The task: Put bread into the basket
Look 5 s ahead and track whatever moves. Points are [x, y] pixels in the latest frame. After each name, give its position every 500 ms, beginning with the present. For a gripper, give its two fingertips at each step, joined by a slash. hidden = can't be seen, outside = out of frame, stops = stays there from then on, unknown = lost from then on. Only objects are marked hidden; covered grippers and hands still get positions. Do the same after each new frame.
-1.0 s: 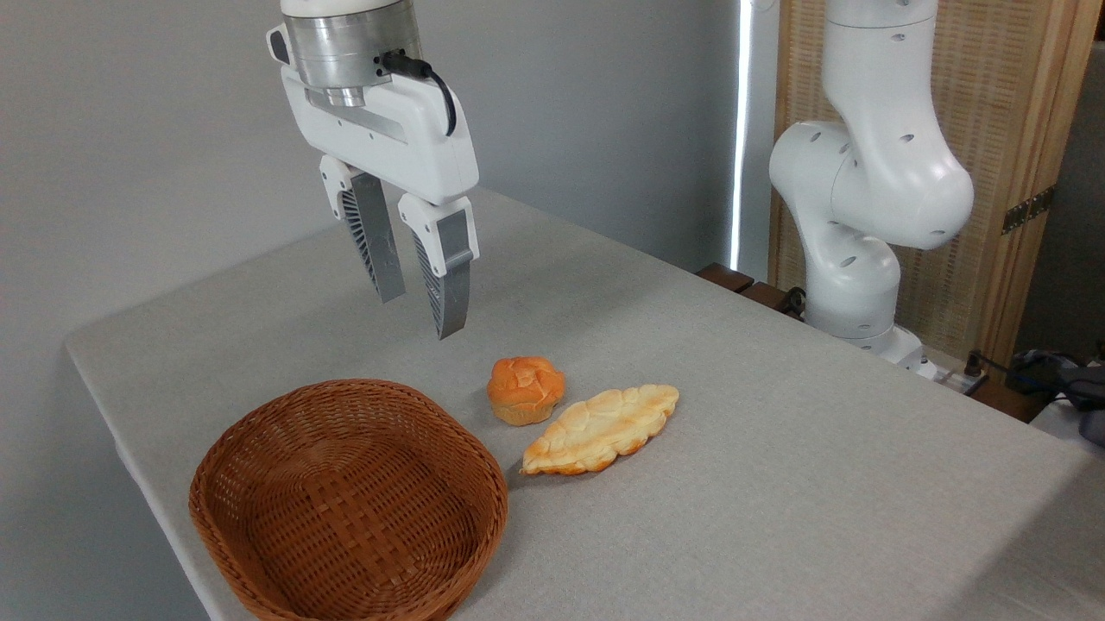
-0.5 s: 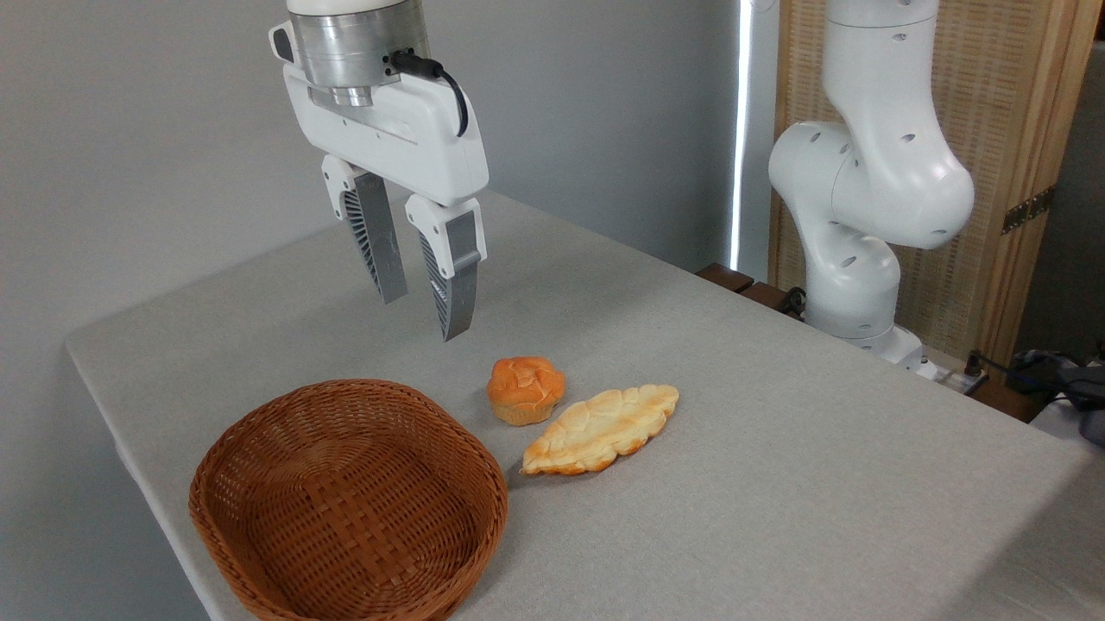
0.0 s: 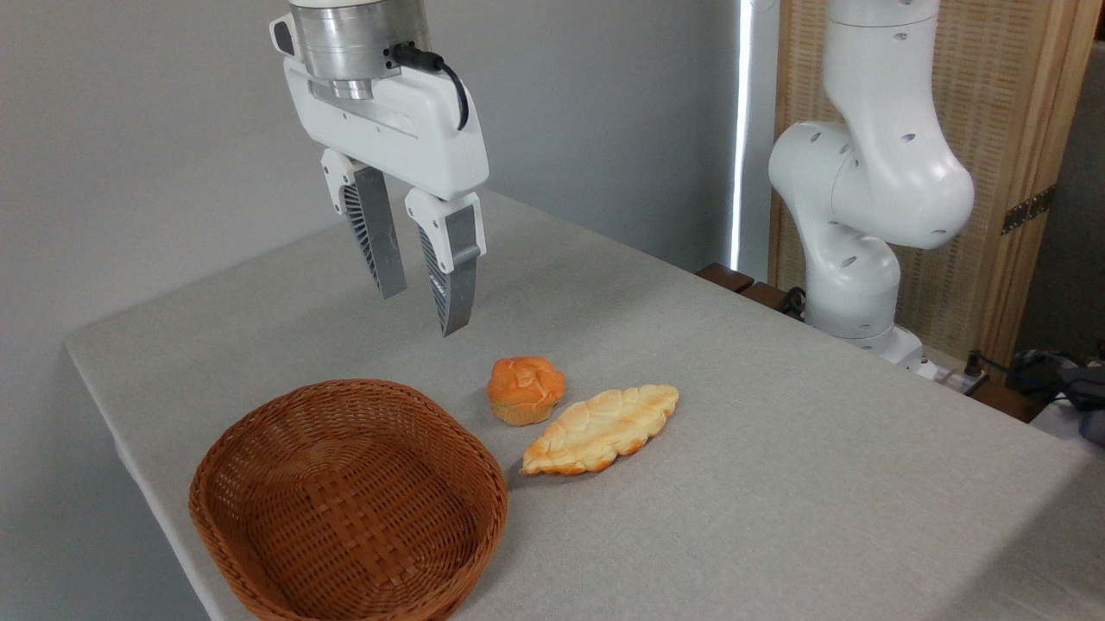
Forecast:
orange-topped muffin bread: [525, 390] [525, 390] [525, 390] [525, 390] [525, 390] [525, 390] [525, 390] [525, 390] [529, 387] [535, 383] [517, 351]
robot gripper: [454, 331]/[394, 295] [452, 331]/[392, 295] [451, 330]/[394, 295] [487, 342]/[452, 298] [516, 386]/[506, 336] [521, 396]/[515, 346] [524, 405]/[522, 355] [519, 413]/[523, 362] [523, 407]/[527, 365] [528, 397]/[532, 365] [510, 362]/[513, 337]

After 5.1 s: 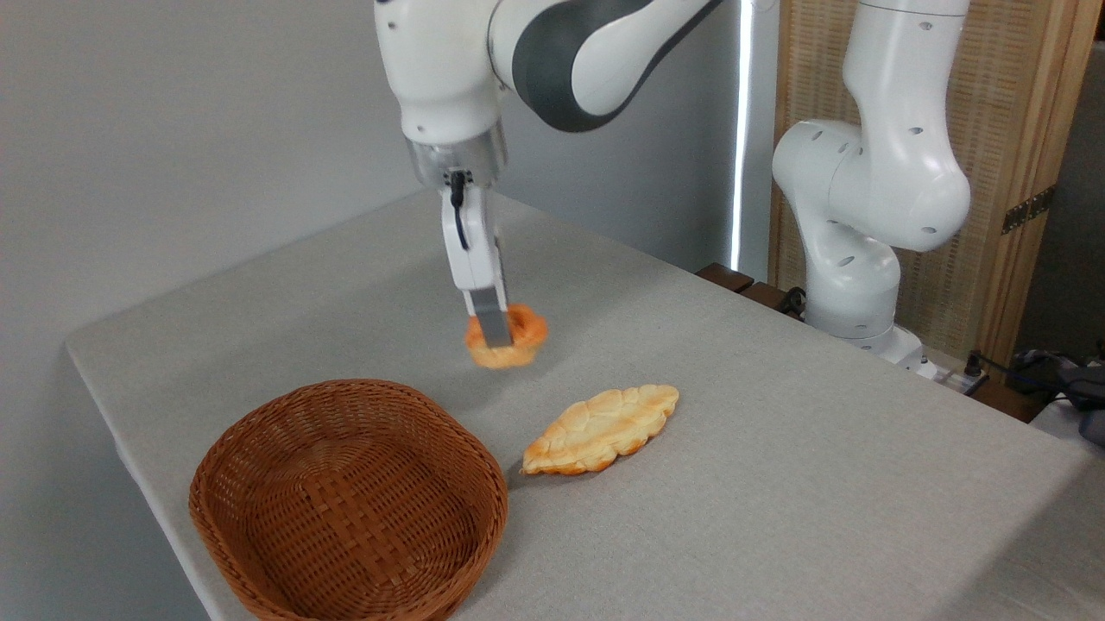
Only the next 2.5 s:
orange-topped muffin bread: [506, 336] [400, 356] [307, 411] [314, 437] [319, 482] [323, 485]
robot gripper: [499, 347]/[502, 323] [398, 366]/[397, 340] [306, 422]/[304, 392] [309, 442]/[313, 406] [324, 434]/[322, 382] [398, 364]/[362, 319]

